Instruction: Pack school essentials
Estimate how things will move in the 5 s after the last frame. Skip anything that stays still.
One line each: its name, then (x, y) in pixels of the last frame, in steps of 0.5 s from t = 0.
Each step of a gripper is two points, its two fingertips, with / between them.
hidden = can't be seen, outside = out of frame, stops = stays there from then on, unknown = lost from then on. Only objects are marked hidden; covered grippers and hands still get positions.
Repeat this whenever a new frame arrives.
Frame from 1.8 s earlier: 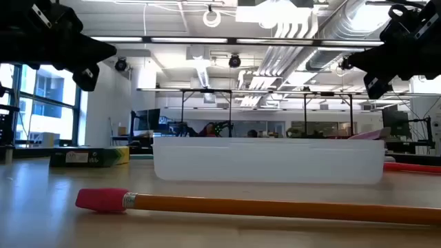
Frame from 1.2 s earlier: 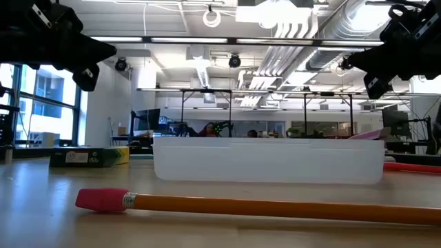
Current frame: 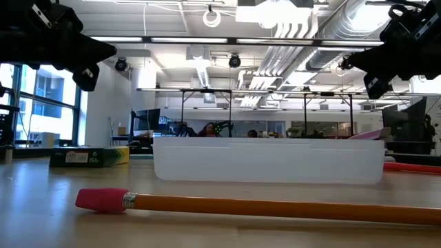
red pen: (412, 168) (412, 168) (412, 168) (412, 168) (412, 168) (412, 168) (412, 168) (412, 168) (412, 168) (412, 168) (381, 147)
robot's right gripper: (349, 62)/(349, 62) (349, 62)/(349, 62) (349, 61)/(349, 61) (348, 57)/(348, 57) (347, 18)/(347, 18) (363, 66)/(363, 66) (374, 107)/(377, 110) (370, 133)/(384, 139) (377, 163)/(391, 163) (392, 177)/(399, 177) (387, 164)/(388, 164)

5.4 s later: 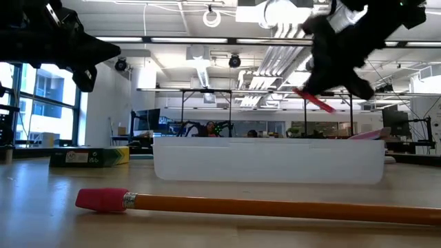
red pen: (314, 101) (268, 76) (256, 100) (245, 123) hidden hidden hidden hidden hidden hidden hidden
robot's left gripper: (121, 51)/(121, 51) (121, 51)/(121, 51) (122, 51)/(121, 51) (121, 51)/(121, 51) (122, 51)/(121, 50) (125, 65)/(125, 55) (125, 54)/(124, 37) (127, 5)/outside (119, 35)/(125, 13) (44, 77)/(55, 52) outside
robot's right gripper: (301, 95)/(302, 96) (248, 34)/(248, 36) (245, 86)/(245, 87) (247, 128)/(246, 129) (246, 120)/(246, 124) (254, 68)/(258, 74) (285, 37)/(291, 42) (324, 43)/(330, 47) (343, 50)/(348, 52) stops

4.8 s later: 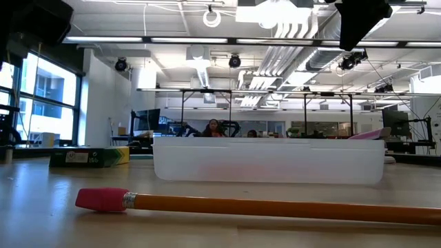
red eraser: hidden hidden hidden hidden hidden hidden hidden (57, 131) (201, 85) (214, 99) hidden
robot's left gripper: (0, 101)/(16, 78) outside outside outside outside outside outside (87, 130)/(92, 128) (215, 80)/(218, 75) (217, 110)/(217, 107) (218, 121)/(219, 116)

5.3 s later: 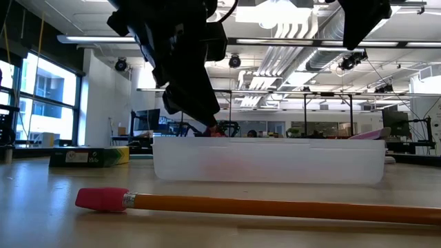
teal pencil with eraser cap: hidden hidden hidden hidden hidden hidden hidden (380, 77) (291, 71) (283, 98) (285, 111)
robot's left gripper: (217, 123)/(220, 112) (218, 80)/(221, 65) (199, 54)/(202, 43) (199, 52)/(201, 43) (198, 52)/(200, 44) (198, 53)/(200, 45) (167, 79)/(168, 73) (153, 87)/(153, 82) (148, 89)/(148, 84) (129, 93)/(130, 87) (128, 92)/(130, 86)
robot's right gripper: (347, 48)/(351, 51) (379, 32)/(385, 37) outside outside outside outside outside (341, 85)/(342, 86) (243, 41)/(243, 42) (222, 62)/(222, 63) (220, 77)/(220, 77)

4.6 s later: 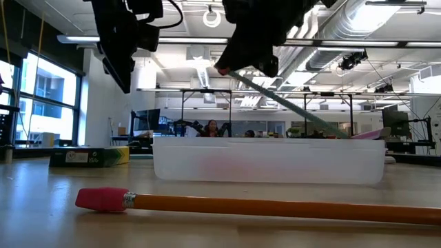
orange pencil with pink eraser cap: (269, 208) (269, 208) (269, 208) (269, 208) (269, 208) (269, 208) (269, 208) (269, 208) (269, 208) (272, 205) (277, 200)
robot's left gripper: (129, 92)/(130, 87) (127, 91)/(129, 86) (126, 90)/(127, 84) (126, 90)/(127, 83) (135, 75)/(131, 59) (149, 25)/outside (123, 75)/(91, 34) (114, 90)/(69, 47) (155, 127)/(126, 102) (160, 181)/(132, 185) (156, 199)/(142, 211)
robot's right gripper: (221, 69)/(222, 70) (221, 80)/(221, 81) (221, 85)/(223, 94) (221, 72)/(226, 83) (258, 40)/(263, 49) (275, 24)/(280, 33) (285, 33)/(289, 42) (290, 39)/(295, 46) (290, 40)/(295, 47) (291, 41)/(296, 49) (293, 43)/(298, 50)

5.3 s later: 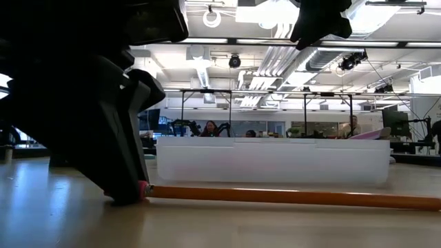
orange pencil with pink eraser cap: (280, 196) (273, 147) (266, 98) (266, 90) (270, 105) (273, 111) (276, 117) hidden hidden hidden hidden
robot's left gripper: (150, 205)/(147, 207) (152, 160)/(151, 159) (187, 84)/(187, 83) (190, 99)/(189, 99) (201, 103)/(199, 103) (205, 116)/(204, 116) (205, 115)/(202, 115) (207, 114)/(199, 115) (199, 103)/(194, 103) (183, 83)/(181, 79) (169, 99)/(169, 95)
robot's right gripper: (293, 43)/(298, 50) (293, 43)/(298, 50) (295, 45)/(301, 52) (295, 47)/(301, 53) (294, 47)/(300, 53) (294, 49)/(301, 54) (294, 49)/(301, 54) (294, 49)/(302, 55) (293, 49)/(301, 55) (284, 46)/(292, 52) (267, 45)/(275, 51)

